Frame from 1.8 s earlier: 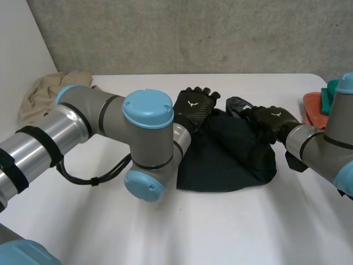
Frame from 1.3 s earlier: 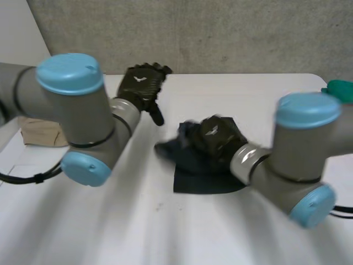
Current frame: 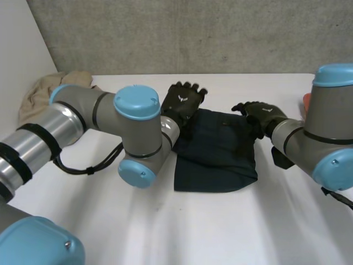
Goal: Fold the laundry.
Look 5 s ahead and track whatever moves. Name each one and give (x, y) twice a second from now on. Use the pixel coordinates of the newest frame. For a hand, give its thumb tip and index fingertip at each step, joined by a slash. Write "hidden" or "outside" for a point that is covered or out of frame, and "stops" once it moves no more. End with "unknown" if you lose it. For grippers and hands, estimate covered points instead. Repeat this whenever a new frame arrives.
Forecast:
dark navy shorts: (214, 151) (213, 152) (213, 152) (210, 140) (309, 62) (336, 90) (336, 100) (334, 97) stops
khaki shorts: (62, 109) (62, 109) (62, 109) (62, 109) hidden (62, 109) (62, 109) (62, 109) (62, 108) (98, 101) (157, 108)
left robot hand: (189, 136)/(205, 91) (180, 131)/(197, 84) (205, 144)/(246, 82) (208, 142)/(255, 74) (207, 104)/(252, 23) (208, 111)/(249, 33) (151, 75)/(177, 24) (80, 26)/(87, 4) (51, 103)/(58, 68) (96, 90)/(102, 66) (146, 76)/(153, 46)
right robot hand: (241, 152)/(233, 109) (253, 153)/(240, 108) (228, 183)/(220, 139) (226, 150)/(217, 122) outside (346, 102)/(340, 67) (342, 72)/(336, 40) (337, 35)/(332, 7) (257, 140)/(232, 93) (262, 166)/(237, 121) (263, 172)/(242, 123)

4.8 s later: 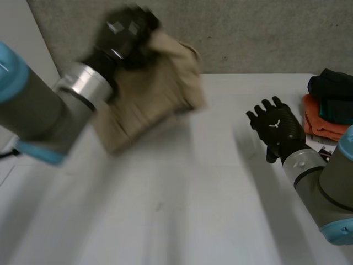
khaki shorts: (149, 93) (169, 131) (185, 150) (199, 149) (210, 153) (205, 150) (203, 147) (217, 154) (232, 161) (182, 102) (173, 117)
left robot hand: (152, 58)/(157, 30) (136, 103)/(147, 69) (130, 130)/(143, 102) (145, 143)/(158, 107) (145, 171)/(159, 127) (124, 165)/(137, 140) (130, 134)/(138, 114) (154, 163)/(157, 144) (178, 192)/(176, 174) outside (112, 57)/(117, 34)
right robot hand: (270, 160)/(248, 113) (251, 189)/(233, 138) (244, 165)/(233, 127) (257, 118)/(248, 82) (258, 154)/(244, 107) (252, 187)/(236, 147) (257, 133)/(242, 102) (252, 114)/(238, 86) (246, 95)/(233, 69) outside (254, 71)/(247, 49)

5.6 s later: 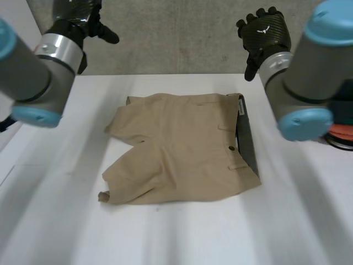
khaki shorts: (183, 149) (183, 149) (182, 148) (183, 168) (191, 182) (197, 155) (199, 155) (198, 155) (198, 156) (188, 159) (185, 165)
left robot hand: (116, 40)/(110, 0) (127, 219)/(142, 184) (118, 201)/(131, 175) (109, 219)/(123, 195) (113, 208)/(127, 184) (135, 130)/(147, 99) (134, 133)/(148, 95) (121, 163)/(132, 140) (107, 179)/(123, 151) (101, 166)/(119, 119) (134, 118)/(146, 56)
right robot hand: (249, 78)/(239, 24) (250, 203)/(225, 166) (249, 190)/(231, 165) (265, 204)/(246, 182) (273, 196)/(253, 176) (258, 128)/(247, 100) (269, 149)/(254, 104) (277, 186)/(259, 148) (282, 177)/(267, 152) (185, 179)/(176, 151) (196, 148)/(171, 87)

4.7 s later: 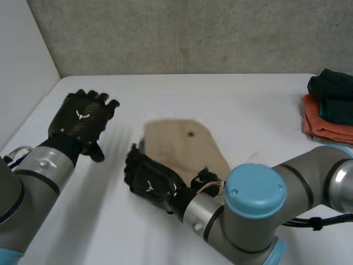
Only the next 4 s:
dark navy shorts: (334, 97) (334, 97) (334, 97) (334, 97) (334, 97) (334, 97) (334, 98) (333, 103) (333, 108)
khaki shorts: (183, 160) (185, 165) (185, 167) (185, 168) (189, 147) (251, 81) (333, 37) (333, 62) (333, 86)
left robot hand: (100, 158)/(117, 104) (145, 143)/(153, 87) (158, 173)/(166, 123) (168, 156)/(197, 98) (188, 142)/(237, 75) (186, 119)/(235, 42) (191, 91)/(236, 5) (202, 76)/(244, 3) (213, 62)/(252, 0)
right robot hand: (138, 180)/(132, 150) (205, 158)/(184, 104) (223, 169)/(204, 125) (216, 182)/(195, 136) (202, 175)/(183, 134) (208, 126)/(194, 92) outside outside outside

